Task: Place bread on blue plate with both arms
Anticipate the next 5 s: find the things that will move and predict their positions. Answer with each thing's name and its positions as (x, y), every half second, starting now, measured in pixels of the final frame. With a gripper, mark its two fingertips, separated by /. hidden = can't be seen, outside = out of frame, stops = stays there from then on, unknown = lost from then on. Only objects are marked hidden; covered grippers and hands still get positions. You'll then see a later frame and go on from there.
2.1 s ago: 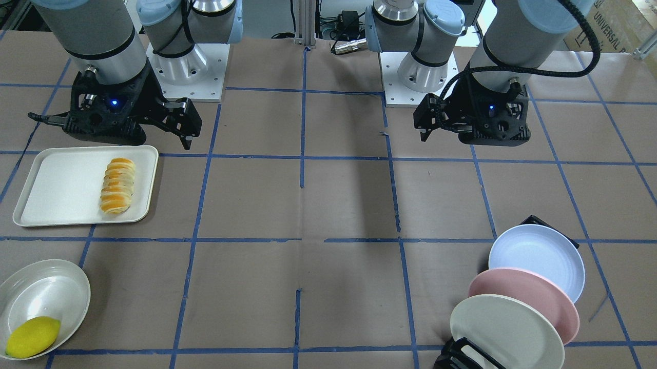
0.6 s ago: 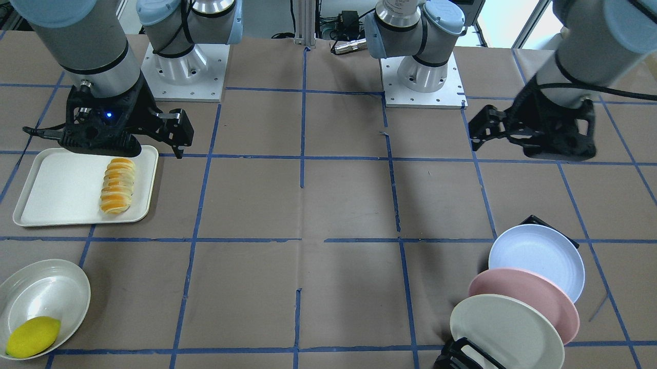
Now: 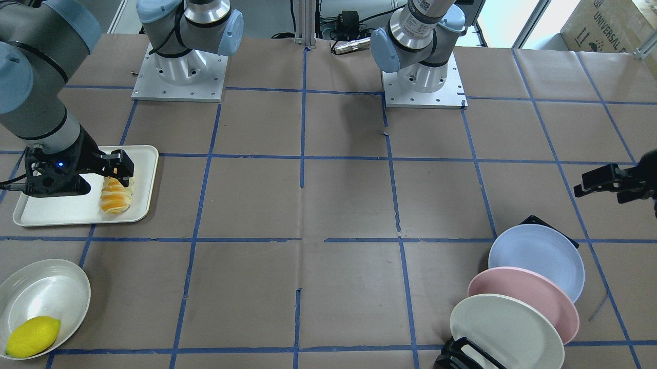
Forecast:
striped bread loaf: (118, 186) (118, 186) (118, 186) (118, 186) (116, 188) (115, 190) (97, 180) (79, 169) (94, 163) (111, 162) (128, 165)
light blue plate: (537, 264) (537, 264) (537, 264) (538, 263) (543, 253) (549, 243) (504, 216) (457, 188) (390, 196) (350, 209) (329, 225)
robot's left gripper: (614, 199)/(575, 193) (613, 257)/(582, 249) (594, 283)/(569, 276) (581, 280)/(567, 276) (575, 277)/(573, 276) (589, 255)/(587, 255) (585, 214)/(583, 214) (502, 198)/(500, 197) (418, 207)/(416, 207) (377, 225)/(375, 224) (352, 245)/(350, 244)
robot's right gripper: (127, 185)/(86, 187) (130, 180)/(96, 183) (138, 176)/(106, 179) (132, 176)/(99, 178) (130, 179)/(98, 182) (127, 182)/(103, 184) (100, 180)/(92, 180) (89, 158)/(82, 158) (110, 143)/(104, 143) (144, 145)/(137, 145) (152, 146)/(145, 147)

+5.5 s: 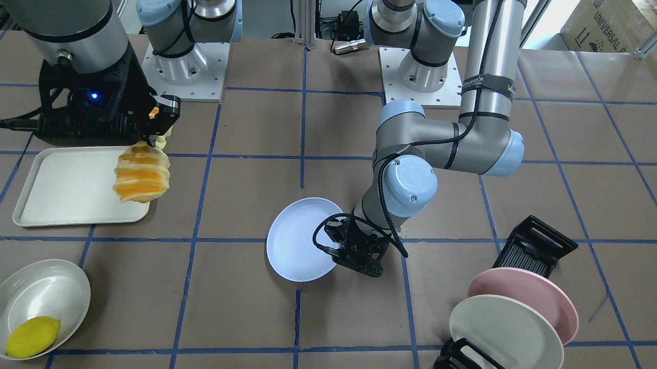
striped bread loaf: (144, 168) (144, 172) (148, 178) (225, 223) (296, 263) (297, 261) (299, 259) (301, 257) (298, 254) stops
robot's left gripper: (345, 249)/(342, 248) (365, 248)/(343, 240) (456, 200)/(412, 193) (483, 163)/(436, 159) (480, 160)/(432, 155) (481, 139)/(432, 133) (485, 132)/(436, 126) (481, 126)/(432, 120) (478, 128)/(429, 124) (477, 131)/(429, 127) (478, 134)/(429, 130)
robot's right gripper: (152, 147)/(145, 147) (154, 150)/(147, 150) (154, 153)/(147, 153) (214, 195)/(208, 196) (299, 242)/(294, 242) (308, 244)/(304, 244) (305, 241)/(301, 242) (307, 242)/(298, 243) (320, 237)/(286, 239) (308, 227)/(264, 227) (253, 216)/(193, 208)

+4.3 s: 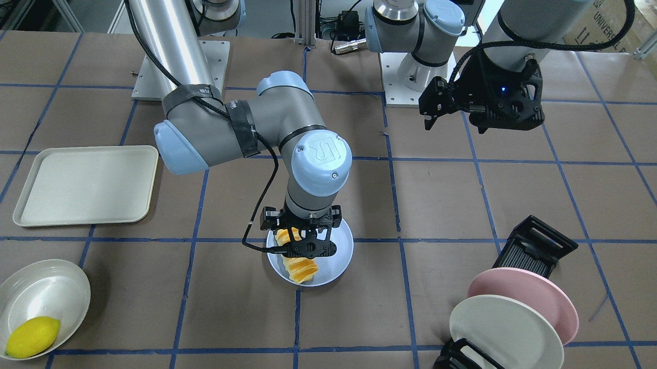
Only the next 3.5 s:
robot's right gripper: (317, 229)/(276, 230) (272, 215)/(218, 209) (219, 249)/(153, 245) (163, 208)/(95, 216) (169, 183)/(117, 190) (172, 138)/(121, 142) (171, 128)/(118, 131) (180, 129)/(125, 132)

